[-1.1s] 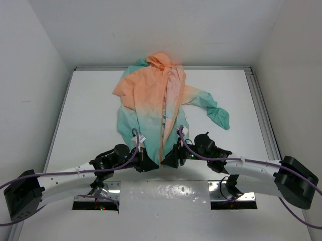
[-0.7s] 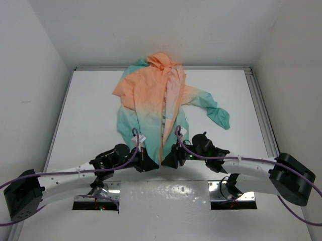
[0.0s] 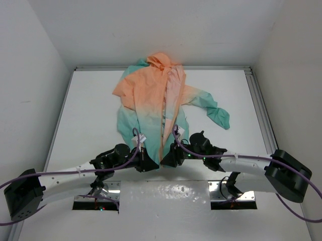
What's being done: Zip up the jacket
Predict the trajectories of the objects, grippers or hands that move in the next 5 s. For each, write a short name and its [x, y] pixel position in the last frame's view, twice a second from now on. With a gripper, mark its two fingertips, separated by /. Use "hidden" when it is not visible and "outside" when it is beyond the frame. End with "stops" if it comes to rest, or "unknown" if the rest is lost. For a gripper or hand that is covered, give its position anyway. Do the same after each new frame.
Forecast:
orange and teal jacket: [160, 105] [160, 105] [160, 105] [160, 105] [160, 104] [160, 104] [156, 113] [152, 122] [157, 121] [180, 115] [191, 116]
robot's left gripper: [158, 166]/[159, 166] [158, 166]/[159, 166] [158, 165]/[159, 165] [158, 165]/[158, 165] [158, 161]/[158, 162] [155, 159]/[156, 160] [140, 141]/[141, 142] [88, 132]/[88, 131] [81, 131]/[81, 131] [109, 122]/[124, 119] [121, 122]/[139, 121]
robot's right gripper: [160, 162]/[163, 159] [160, 162]/[162, 159] [160, 161]/[161, 160] [161, 158]/[161, 158] [157, 151]/[158, 151] [157, 136]/[158, 135] [171, 105]/[172, 105] [211, 73]/[211, 73] [223, 69]/[224, 70] [240, 51]/[241, 52] [200, 84]/[218, 89]

